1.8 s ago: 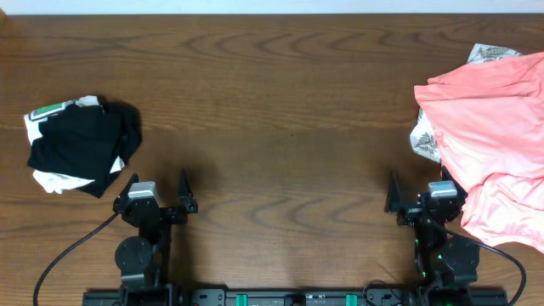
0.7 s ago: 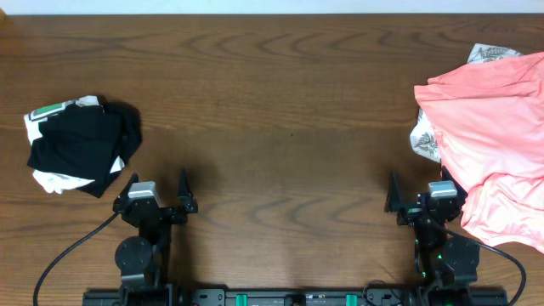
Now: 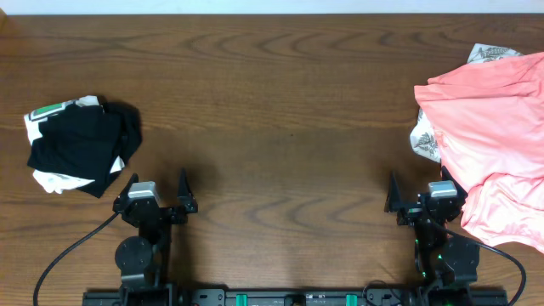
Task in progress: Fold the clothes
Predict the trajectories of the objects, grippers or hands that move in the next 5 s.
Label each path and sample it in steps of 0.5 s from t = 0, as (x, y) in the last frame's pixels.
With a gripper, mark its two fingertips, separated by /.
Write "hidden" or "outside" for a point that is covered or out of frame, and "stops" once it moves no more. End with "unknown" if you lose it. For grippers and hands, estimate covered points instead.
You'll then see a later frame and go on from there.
pink t-shirt: (497, 140) (497, 140) (497, 140) (497, 140) (497, 140) (497, 140) (497, 140) (490, 130) (482, 119) (437, 119) (404, 122)
robot's left gripper: (144, 174)/(188, 173) (148, 182)/(190, 179) (141, 180)/(184, 171) (150, 180)/(192, 171) (149, 175)/(191, 166) (149, 175)/(191, 166) (149, 173)/(191, 164) stops
robot's right gripper: (392, 172)/(440, 168) (402, 174)/(449, 175) (409, 174)/(456, 184) (436, 170)/(478, 194) (454, 197)/(487, 228) (456, 205)/(485, 231) (471, 222)/(471, 222) (461, 180)/(461, 180) (405, 123)/(405, 123) (314, 104)/(314, 104) (261, 103)/(263, 102)

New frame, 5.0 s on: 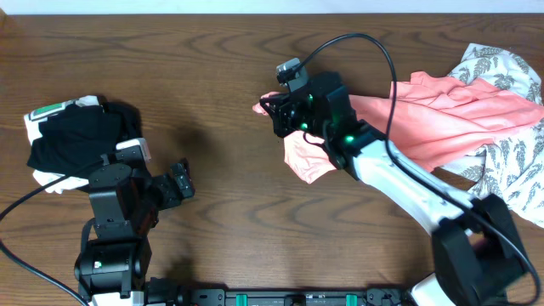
pink t-shirt: (404, 122) (393, 124) (389, 124) stops
robot's left gripper: (148, 170)/(190, 161) (159, 166)/(199, 161) (230, 145)/(265, 150) (277, 172)/(308, 170) (291, 168)/(321, 167) (305, 175)/(317, 174) (311, 167)/(311, 167) (289, 166)/(316, 163) (285, 163)/(316, 160) (298, 168)/(323, 167) (306, 169)/(313, 168)
robot's right gripper: (261, 103)/(263, 102) (286, 105)/(319, 97) (408, 123)/(448, 139) (416, 133)/(457, 150) (416, 134)/(457, 152) (415, 138)/(456, 155) stops

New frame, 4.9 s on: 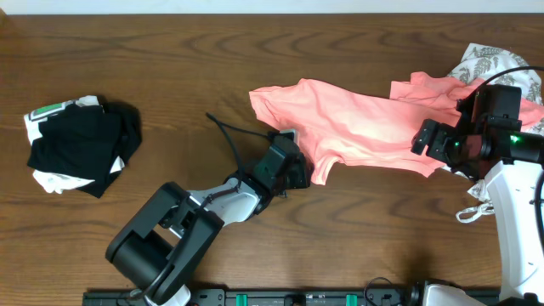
pink t-shirt: (390, 123) (377, 125) (363, 126) (344, 129) (323, 132) (301, 136) (299, 136) (299, 138) (304, 143) (308, 146) (310, 148)
robot's left gripper: (305, 169)/(315, 169) (304, 166)/(305, 166) (263, 150)/(264, 150) (206, 141)/(207, 140) (169, 139)/(170, 139) (165, 144)/(166, 144) stops
robot's right gripper: (414, 139)/(455, 156) (414, 139)/(454, 156) (414, 142)/(453, 159) (413, 146)/(453, 163) (411, 151)/(451, 168) (401, 169)/(439, 185) (399, 160)/(436, 174) (415, 168)/(422, 170) (406, 194)/(406, 194) (398, 212)/(398, 212) (391, 207)/(393, 208)

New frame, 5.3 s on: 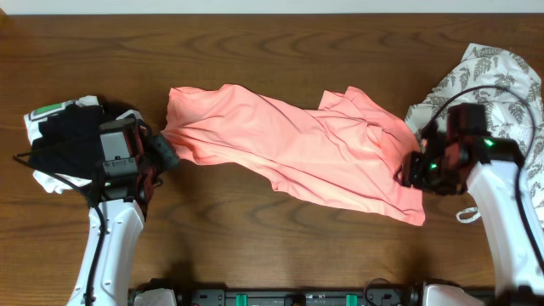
pink t-shirt: (312, 150) (312, 150) (312, 150) (313, 149) (319, 143) stops
robot's left gripper: (166, 144)/(167, 143) (168, 147)/(168, 147) (168, 148)/(168, 148) (168, 151)/(169, 151) (170, 157)/(171, 157) (170, 158)/(171, 158) (170, 159)/(171, 159) (170, 159)/(171, 158) (170, 159)/(171, 158) (173, 178)/(176, 176) (173, 180)/(176, 178)
robot's right gripper: (395, 175)/(413, 180) (388, 114)/(388, 114) (349, 96)/(349, 96) (343, 105)/(343, 105) (352, 77)/(353, 77) (394, 67)/(395, 68) (386, 72)/(400, 77) (399, 112)/(434, 122) (355, 108)/(364, 106) (260, 99)/(260, 99) (238, 125)/(238, 125)

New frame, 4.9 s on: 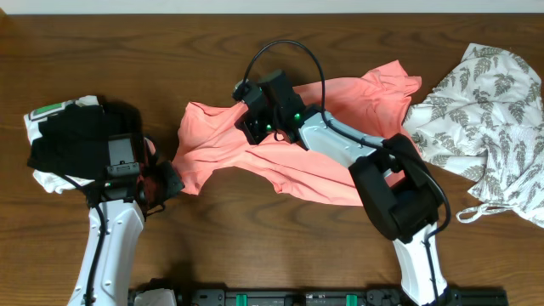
pink t-shirt: (322, 140) (322, 140) (321, 132) (321, 131) (321, 130) (321, 130) (321, 130) (321, 130) (319, 130) (307, 132) (305, 139)
robot's left gripper: (173, 180)/(176, 178) (172, 181)/(178, 177) (161, 187)/(189, 171) (160, 177)/(188, 162) (212, 160)/(242, 159) (268, 163)/(296, 174) (279, 169)/(306, 179) (284, 172)/(309, 180) (293, 182)/(294, 182) (267, 177)/(268, 177) (271, 199)/(271, 199)
robot's right gripper: (237, 125)/(237, 125) (247, 120)/(247, 120) (265, 90)/(270, 88) (280, 62)/(311, 56) (350, 99)/(390, 100) (367, 139)/(406, 145) (371, 143)/(409, 150) (371, 143)/(409, 150) (373, 149)/(408, 155) (376, 156)/(414, 162) (377, 155)/(412, 160)

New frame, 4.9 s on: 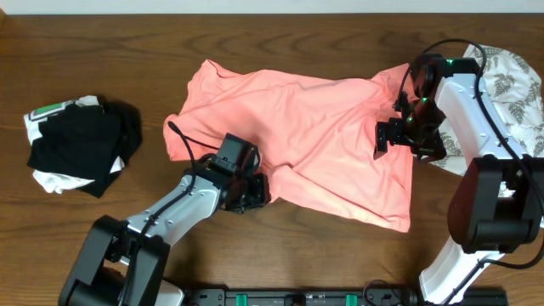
pink t-shirt: (306, 139) (302, 138) (300, 138) (302, 138) (302, 138) (302, 138) (302, 138) (302, 138) (308, 133) (319, 124) (321, 126)
white leaf-print garment: (489, 133) (489, 133) (489, 133) (489, 133) (499, 128) (508, 127) (507, 133) stops
robot's left gripper: (271, 199)/(272, 199) (253, 189)/(254, 189) (247, 187)/(248, 186) (247, 187)/(248, 186) (247, 186)/(248, 186) (248, 185)/(249, 184) (248, 184)/(249, 184) (248, 184)/(249, 184) (248, 184)/(249, 184) (248, 184)/(249, 184) (236, 158)/(240, 157)
robot's right gripper: (376, 157)/(415, 163) (365, 137)/(384, 137) (398, 123)/(404, 124) (409, 129)/(411, 130) (453, 127)/(456, 128) (482, 136)/(485, 139) (449, 72)/(453, 73) (359, 108)/(362, 108) (361, 113)/(366, 113) (364, 97)/(384, 96) (374, 99)/(403, 98)

